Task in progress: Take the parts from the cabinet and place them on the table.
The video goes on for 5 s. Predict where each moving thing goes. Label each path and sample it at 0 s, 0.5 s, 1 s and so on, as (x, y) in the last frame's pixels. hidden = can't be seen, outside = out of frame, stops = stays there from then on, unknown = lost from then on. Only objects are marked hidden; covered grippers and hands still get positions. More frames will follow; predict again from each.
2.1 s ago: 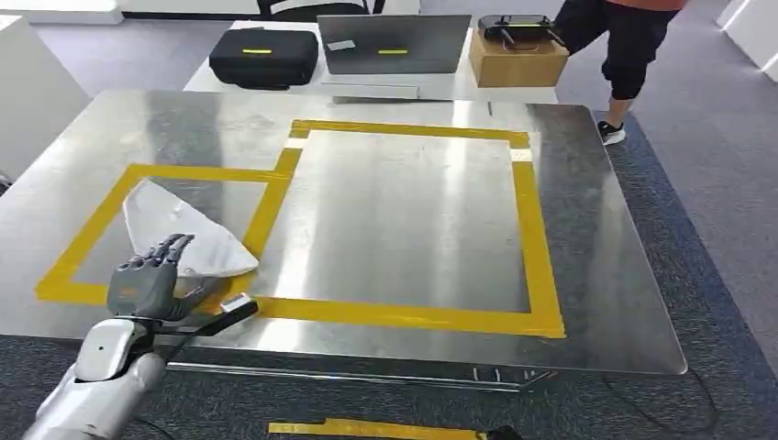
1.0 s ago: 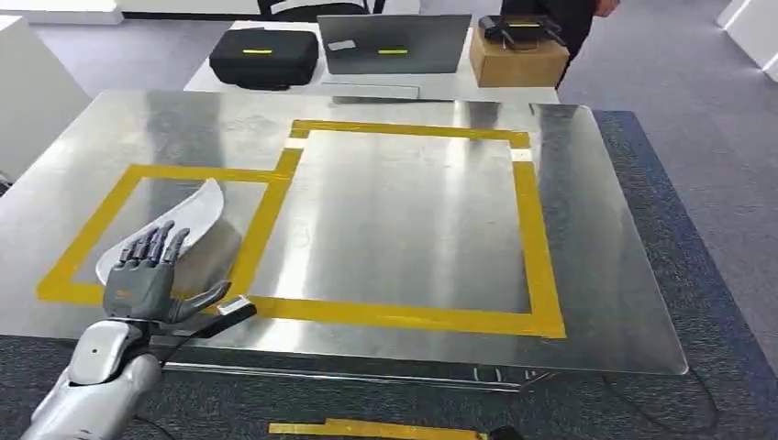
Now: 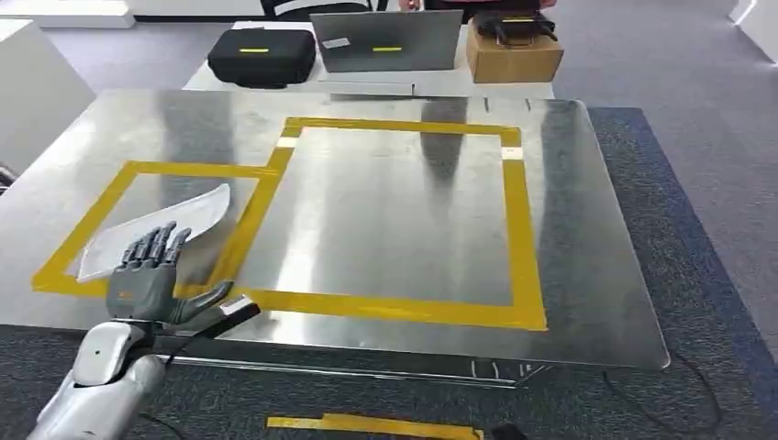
white curved plastic part: (154, 232) (180, 204) (177, 185) (201, 159) (206, 137) (211, 115) (224, 98) (237, 83) (245, 67) (253, 51) (248, 53)
robot's left hand: (184, 250) (185, 247) (184, 248) (184, 258) (171, 321) outside outside outside outside outside outside

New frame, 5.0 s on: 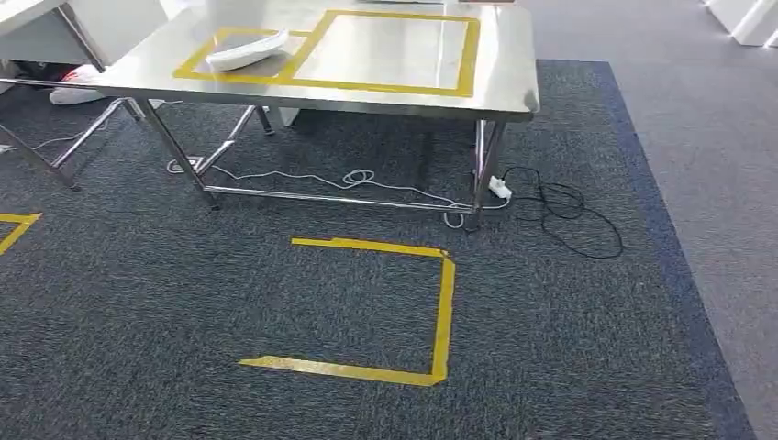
white curved plastic part: (248, 53) (249, 52) (249, 50) (255, 49) (287, 47) (380, 38) (479, 39) (598, 54) (722, 75) hidden hidden

